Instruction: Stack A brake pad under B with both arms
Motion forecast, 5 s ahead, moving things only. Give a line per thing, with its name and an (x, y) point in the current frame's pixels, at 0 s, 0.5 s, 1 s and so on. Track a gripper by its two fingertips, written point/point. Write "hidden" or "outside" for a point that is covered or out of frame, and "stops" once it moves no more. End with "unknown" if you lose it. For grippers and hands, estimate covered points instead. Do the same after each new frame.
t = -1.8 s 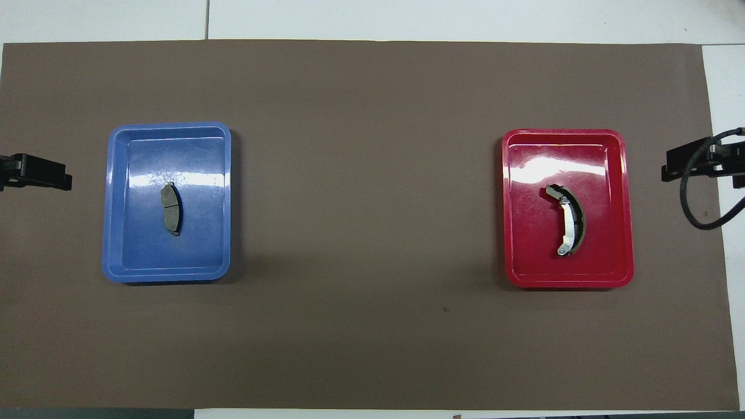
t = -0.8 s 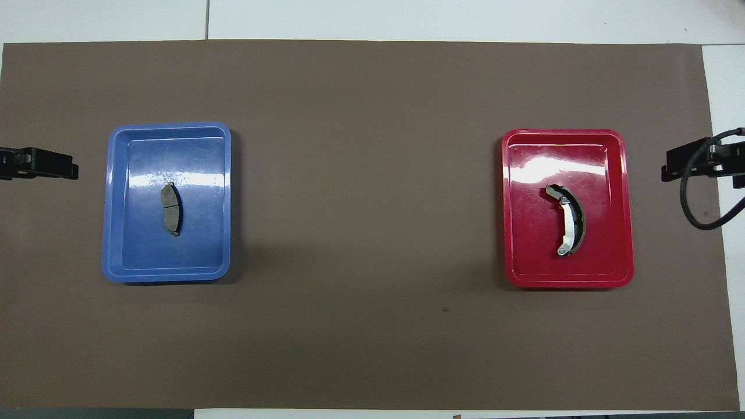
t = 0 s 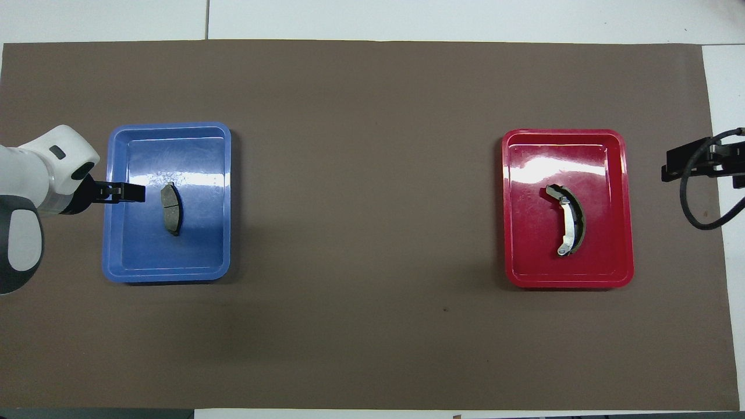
small dark grey brake pad: (171, 208) (171, 208) (171, 208) (171, 207) (179, 200) (243, 190) (319, 188) (334, 196) stops
curved brake shoe with silver rib: (567, 218) (567, 218) (567, 218) (567, 218) (567, 218) (567, 218) (567, 218) (567, 218) (567, 218) (565, 221) (551, 207)
robot's left gripper: (135, 192)/(87, 193) (165, 194)/(122, 196) (184, 203)/(144, 203) (183, 207)/(158, 209) (173, 201)/(155, 202) (257, 187)/(238, 189) (324, 182)/(307, 184) (344, 189)/(315, 191) (303, 176)/(261, 183) (202, 189)/(155, 194) (85, 195)/(29, 204)
robot's right gripper: (736, 179)/(668, 173) (736, 179)/(668, 173) (736, 179)/(668, 173) (736, 179)/(669, 173) (737, 179)/(669, 173) (740, 173)/(675, 164) (646, 190)/(597, 188) (596, 209)/(555, 213) (588, 212)/(549, 217) (577, 218)/(554, 220) (573, 217)/(555, 219)

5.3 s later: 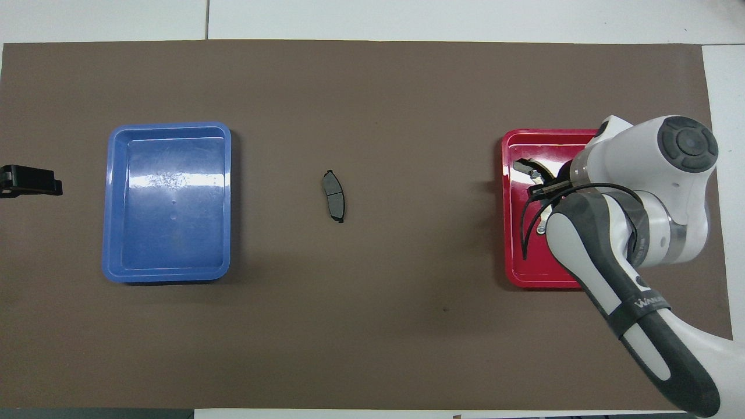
curved brake shoe with silver rib: (540, 194) (454, 178) (379, 177) (344, 193) (337, 192) stops
robot's left gripper: (50, 185)/outside (23, 176)/outside (27, 188)/outside stops
robot's right gripper: (555, 191)/(536, 195) (467, 162)/(448, 168) (392, 169)/(374, 172) (360, 191)/(342, 194) (351, 190)/(333, 193) (349, 187)/(331, 190) (349, 188)/(331, 191) (352, 188)/(329, 193) (367, 178)/(327, 184) (484, 126)/(438, 122) (628, 131)/(574, 120)

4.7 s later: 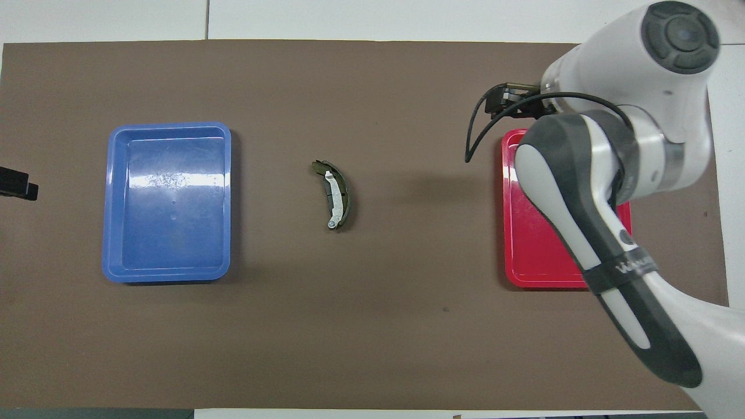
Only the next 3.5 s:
robot's right gripper: (545, 122)/(496, 113) (667, 149)/(609, 136) (742, 183)/(678, 169) (736, 184)/(671, 171) (740, 186)/(675, 175) (741, 176)/(673, 173) (740, 177)/(671, 175) (740, 181)/(671, 178)

